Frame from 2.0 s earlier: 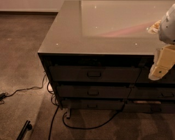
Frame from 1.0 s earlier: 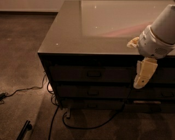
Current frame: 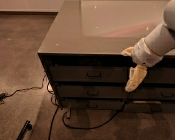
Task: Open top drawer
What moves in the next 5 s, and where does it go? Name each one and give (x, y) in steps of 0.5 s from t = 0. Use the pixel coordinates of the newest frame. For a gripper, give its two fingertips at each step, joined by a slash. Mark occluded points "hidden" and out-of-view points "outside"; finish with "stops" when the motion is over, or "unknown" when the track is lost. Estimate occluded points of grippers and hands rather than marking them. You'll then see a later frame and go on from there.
robot gripper: (122, 54)/(127, 90) (118, 56)/(122, 91) (117, 56)/(121, 92) (111, 60)/(114, 95) (104, 62)/(107, 99) (101, 64)/(105, 99) (102, 62)/(106, 96) (104, 61)/(107, 92) (102, 62)/(106, 93) (102, 64)/(105, 94) (103, 66)/(105, 95)

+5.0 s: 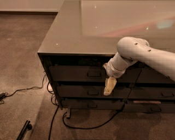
grey drawer with metal handle: (95, 72) (95, 72) (95, 72) (95, 72) (95, 72) (95, 72) (95, 72) (95, 73) (95, 74) (95, 76) (95, 77)
green chip bag: (91, 60) (91, 60) (91, 60) (91, 60) (91, 60) (91, 60) (91, 60) (91, 61) (91, 62) (91, 64) (91, 66)
robot gripper: (103, 66)/(105, 95) (105, 65)/(106, 93) (106, 66)/(107, 93) (106, 67)/(107, 93) (106, 68)/(106, 92) (106, 68)/(106, 91) (106, 71)/(106, 87) (106, 74)/(106, 81) stops

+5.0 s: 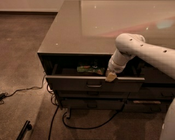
grey drawer with metal handle: (95, 77) (95, 77) (95, 77) (95, 78) (95, 79) (95, 83) (95, 86) stops
green chip bag: (91, 66) (91, 66) (91, 66) (91, 67) (92, 68) (92, 73) (92, 78) (92, 76) stops
robot gripper: (106, 75)/(107, 80) (106, 70)/(107, 87) (109, 67)/(109, 93) (111, 72)/(111, 97) (112, 78)/(112, 98) (113, 85)/(113, 98) (113, 91)/(114, 97) (113, 88)/(113, 96) (113, 85)/(113, 98) (115, 77)/(116, 108) (116, 80)/(119, 110)

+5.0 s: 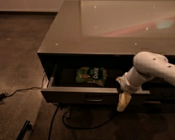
grey drawer with metal handle: (95, 85) (95, 85) (95, 87) (95, 93) (95, 94) (95, 94) (95, 93) stops
green chip bag: (92, 76) (92, 76) (92, 79) (92, 87) (92, 89) (92, 89) (91, 87) stops
robot gripper: (116, 80)/(119, 110) (118, 85)/(121, 113) (119, 91)/(120, 112) (121, 101)/(122, 113) (122, 103)/(123, 115) (122, 102)/(123, 114) (121, 101)/(122, 113) (122, 93)/(126, 123) (122, 89)/(127, 125) (120, 85)/(125, 119) (118, 82)/(121, 111)

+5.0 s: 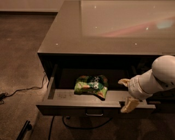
grey drawer with metal handle: (95, 92) (95, 92) (95, 92) (95, 92) (95, 93) (95, 94) (95, 96) (95, 97) (95, 98) stops
green chip bag: (91, 86) (91, 86) (91, 86) (91, 87) (91, 88) (92, 89) (92, 92) (92, 93) (92, 95) stops
robot gripper: (118, 82)/(121, 111) (119, 89)/(119, 100) (119, 91)/(119, 94) (118, 91)/(119, 95) (118, 95)/(119, 99) (118, 99)/(119, 103) (120, 104)/(121, 108) (121, 106)/(122, 110) (121, 107)/(122, 112) (121, 105)/(122, 112) (120, 100)/(121, 113)

